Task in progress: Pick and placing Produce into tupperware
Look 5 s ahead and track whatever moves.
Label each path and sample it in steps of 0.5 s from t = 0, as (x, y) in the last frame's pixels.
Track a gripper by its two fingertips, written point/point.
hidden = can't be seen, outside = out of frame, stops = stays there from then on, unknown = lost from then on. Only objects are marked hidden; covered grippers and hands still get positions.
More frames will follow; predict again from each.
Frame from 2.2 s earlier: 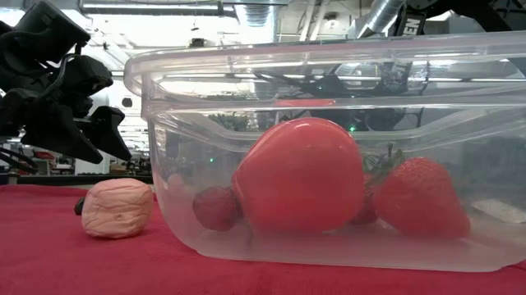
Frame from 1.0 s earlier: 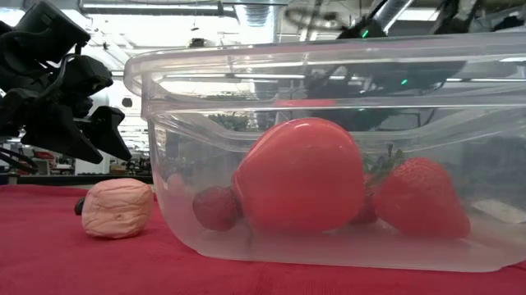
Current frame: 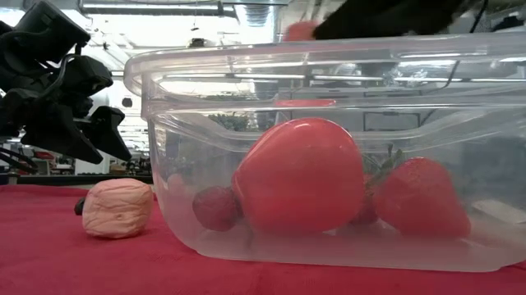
small red fruit: (302, 38) (277, 72) hidden hidden hidden hidden hidden hidden hidden hidden hidden
robot's right gripper: (322, 39)/(315, 52) (287, 95)/(284, 104) (285, 85)/(280, 108) (280, 69)/(277, 87) (295, 89)/(291, 97) outside/(321, 9) (367, 18)/(363, 27) (383, 60)/(381, 66) (394, 81)/(391, 87) (413, 68)/(410, 74) (417, 85)/(415, 89)

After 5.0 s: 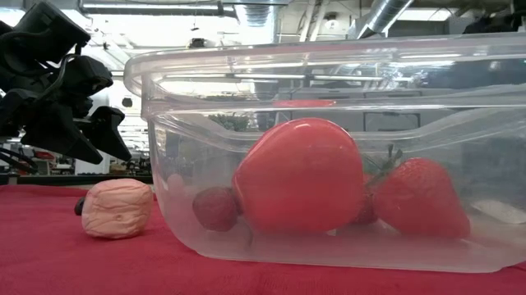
robot's left gripper: (130, 158)/(102, 161) (130, 158)/(102, 161) (130, 158)/(102, 161) (130, 158)/(102, 161) (139, 146)/(124, 133) (149, 133)/(163, 107) (144, 126)/(156, 98) (135, 143)/(142, 125) (140, 149)/(134, 134) (164, 171)/(161, 161) (171, 194)/(168, 193)
robot's right gripper: (417, 85)/(415, 89) (412, 96)/(412, 100) stops

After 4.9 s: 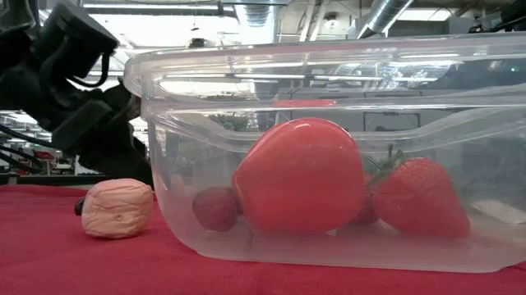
small pinkish-red fruit: (176, 185) (176, 185) (176, 185) (182, 180) (190, 150) (236, 83) hidden hidden hidden hidden hidden
robot's left gripper: (170, 191)/(166, 189) (175, 198)/(173, 194) (176, 197)/(174, 194) (180, 190)/(180, 187) (203, 152)/(197, 142) (247, 97)/(243, 80) (277, 99)/(276, 81) (284, 122)/(289, 103) (269, 116)/(280, 103) (194, 99)/(195, 89) (127, 145)/(123, 142)

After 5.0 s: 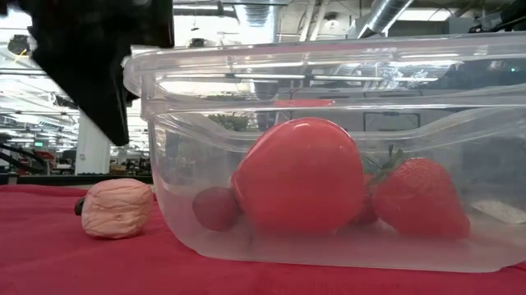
wrinkled peach-coloured fruit: (118, 208) (118, 208) (118, 208) (118, 208) (118, 208) (118, 208) (118, 208) (118, 208) (118, 207) (104, 204) (90, 202)
clear plastic tupperware: (353, 152) (353, 152) (353, 152) (353, 152) (353, 152) (353, 152) (353, 152) (352, 152) (348, 152) (315, 153) (287, 153)
robot's left gripper: (127, 145)/(123, 142) (110, 188)/(106, 186) (105, 183)/(102, 180) (97, 189)/(87, 182) (91, 205)/(76, 199) (102, 214)/(95, 211) (100, 219)/(97, 217) (102, 219)/(101, 218) (95, 220)/(97, 220) (91, 216)/(97, 217) (83, 211)/(90, 214)

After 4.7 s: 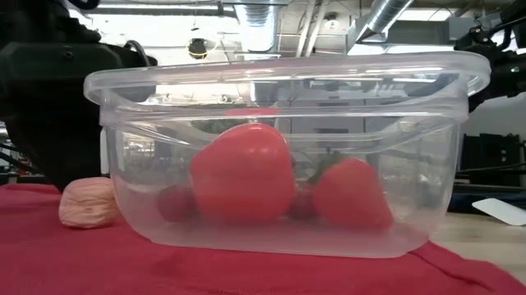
small dark berry: hidden hidden hidden hidden hidden hidden hidden (174, 111) (179, 168) (183, 214) (183, 214)
robot's left gripper: (81, 211)/(89, 214) (84, 211)/(90, 214) (81, 196)/(88, 198) (75, 204)/(82, 206) (75, 208)/(79, 210) (78, 207)/(80, 208) (113, 155)/(113, 155) (186, 107)/(184, 106) (197, 109)/(190, 106) (152, 131)/(149, 129) (107, 164)/(90, 168)

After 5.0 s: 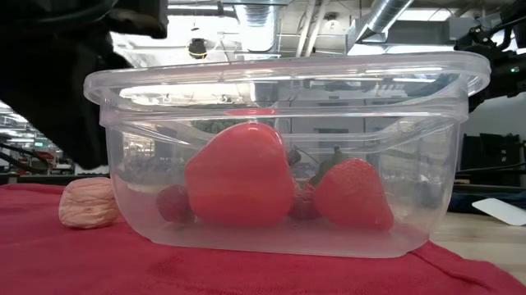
wrinkled peach-coloured fruit: (90, 202) (90, 202) (90, 202) (90, 197) (81, 202) (81, 204) (81, 204) (80, 205) (76, 204) stops
robot's left gripper: (107, 164)/(90, 168) (74, 170)/(24, 173) (98, 161)/(43, 158) (95, 200)/(45, 204) (96, 189)/(64, 190) (93, 199)/(63, 199) (78, 200)/(74, 200) (76, 201)/(76, 201) (55, 179)/(55, 179) (74, 141)/(72, 140) (77, 180)/(26, 185)

